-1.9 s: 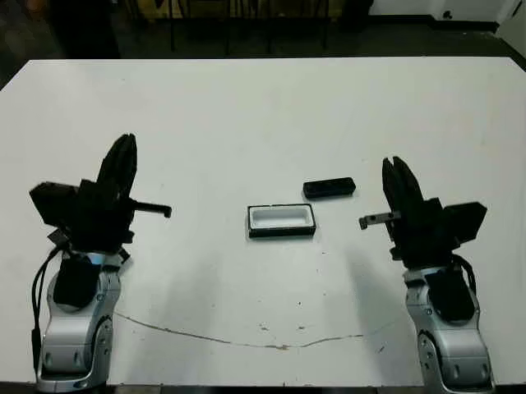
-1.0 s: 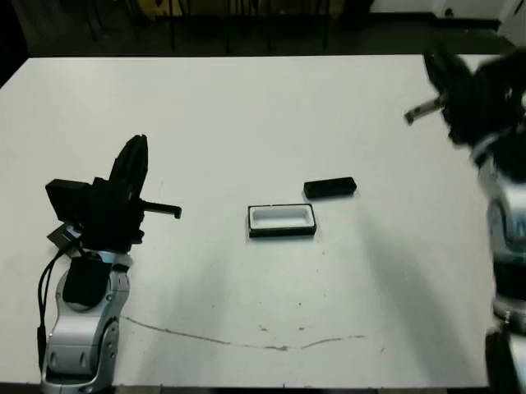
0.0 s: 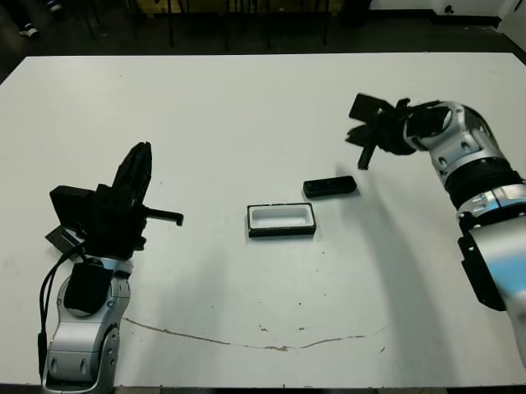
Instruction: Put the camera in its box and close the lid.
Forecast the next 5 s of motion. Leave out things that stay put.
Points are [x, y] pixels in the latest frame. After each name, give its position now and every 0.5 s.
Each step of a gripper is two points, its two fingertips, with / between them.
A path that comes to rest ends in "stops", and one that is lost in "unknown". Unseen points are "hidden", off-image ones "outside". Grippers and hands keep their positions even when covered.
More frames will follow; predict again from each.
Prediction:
black rectangular camera: [330, 188] [330, 188] [329, 189] [329, 193] [328, 195] [327, 196] stops
left gripper: [141, 142]/[148, 142] [145, 144]/[151, 143] [146, 149]/[152, 149] stops
right gripper: [345, 140]/[348, 133] [341, 166]/[344, 158] [337, 174]/[340, 167] [339, 184]/[341, 177] [344, 191]/[347, 184] [342, 193]/[344, 185] [345, 199]/[348, 192] [364, 163]/[369, 157] [355, 176]/[366, 159] [339, 207]/[359, 169] [330, 217]/[352, 168]

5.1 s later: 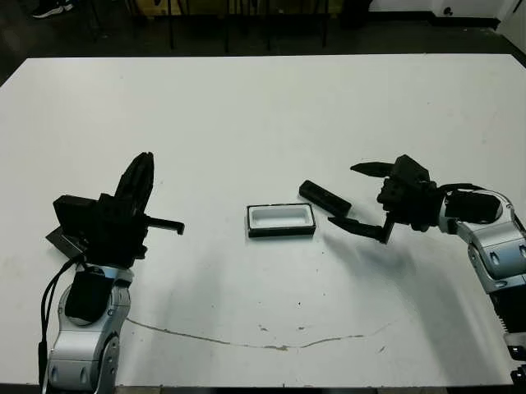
black rectangular camera: [325, 199] [325, 199] [325, 199] [323, 201] [324, 199] [334, 141] [313, 146] [299, 190] [299, 206] [290, 211] [282, 215]
left gripper: [145, 152]/[150, 152] [144, 154]/[150, 154] [145, 156]/[151, 156] [145, 158]/[152, 158] [145, 159]/[152, 159] stops
right gripper: [328, 218]/[350, 167] [330, 226]/[356, 182] [321, 223]/[345, 190] [319, 220]/[336, 199] [325, 215]/[338, 198] [336, 162]/[350, 141] [324, 164]/[329, 139] [316, 203]/[311, 178] [316, 217]/[310, 195] [308, 221]/[302, 200] [301, 224]/[293, 204]

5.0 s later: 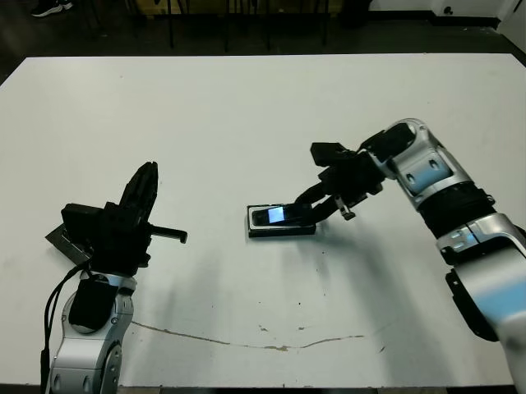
black box lid: [90, 248] [90, 248] [90, 248] [90, 248] [90, 248] [90, 248] [90, 248] [90, 248] [90, 248] [90, 248] [100, 242]
left gripper: [149, 162]/[155, 162] [150, 162]/[156, 162] [150, 162]/[157, 162] [150, 162]/[157, 162] [150, 162]/[157, 162] [108, 159]/[114, 159] outside outside outside outside [64, 242]/[68, 244]
right gripper: [301, 224]/[293, 204] [297, 223]/[290, 204] [301, 218]/[292, 189] [314, 207]/[302, 152] [311, 170]/[333, 120] [331, 181]/[353, 155] [349, 179]/[365, 163] [363, 170]/[374, 160] [375, 163]/[382, 157] stops

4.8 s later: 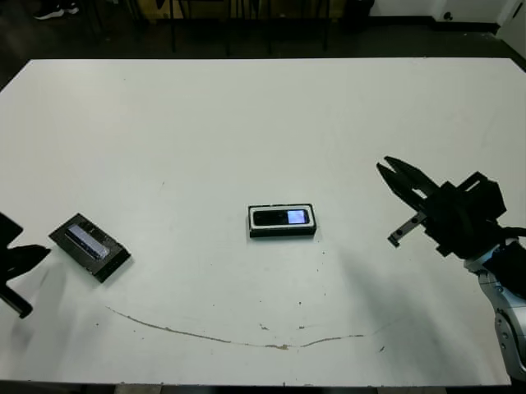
black box lid: [90, 248] [115, 234] [130, 225] [130, 225] [130, 225] [130, 225] [130, 225] [130, 225] [136, 224] [146, 221] [156, 223]
left gripper: [48, 248]/[51, 250] [89, 234]/[93, 237] [133, 220]/[136, 223] [138, 208]/[141, 211] [100, 145]/[104, 148] [87, 177]/[91, 180] [88, 222]/[92, 225] [95, 234]/[98, 237] [104, 215]/[108, 218] [120, 202]/[123, 206] [142, 197]/[144, 200]

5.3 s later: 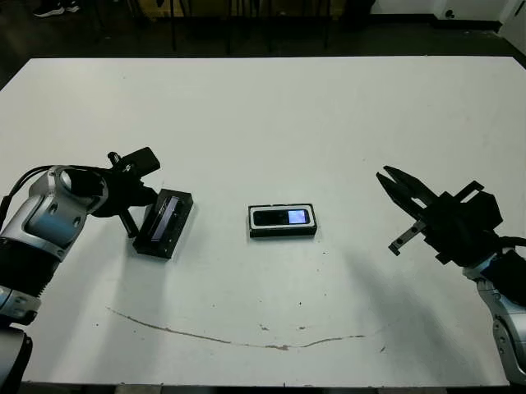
left gripper: [155, 195]/[158, 198] [134, 183]/[137, 185] [135, 184]/[139, 186] [151, 193]/[157, 194] [142, 199]/[180, 211] [133, 203]/[194, 222] [135, 206]/[194, 219] [138, 209]/[196, 219] [141, 209]/[204, 225] [127, 201]/[189, 222] [127, 206]/[192, 227]
right gripper: [376, 173]/[384, 167] [376, 173]/[383, 167] [374, 175]/[381, 168] [370, 177]/[377, 171] [367, 180]/[374, 174] [365, 182]/[372, 176] [365, 184]/[371, 177] stops

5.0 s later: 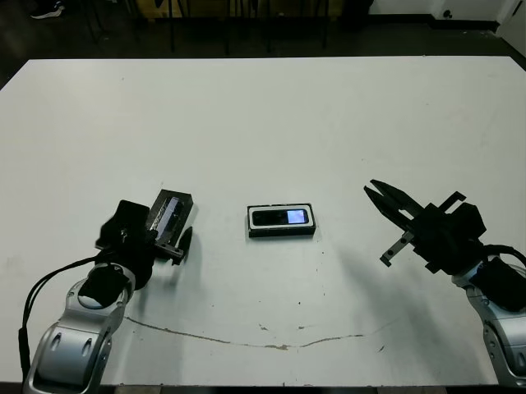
black box lid: [163, 224] [161, 223] [167, 220] [178, 205] [191, 183] [204, 161] [222, 165] [237, 183] [250, 199] [254, 205] [258, 211]
left gripper: [127, 206]/[192, 227] [127, 208]/[189, 226] [139, 207]/[200, 223] [157, 191]/[209, 209] [175, 169]/[215, 192] [194, 148]/[222, 174] [216, 151]/[234, 178] [232, 170]/[245, 196] [247, 186]/[254, 211] [251, 191]/[258, 218] [255, 197]/[262, 224]
right gripper: [364, 186]/[371, 180] [365, 187]/[371, 180] [371, 187]/[378, 181] [374, 188]/[381, 181] [371, 188]/[379, 182] stops

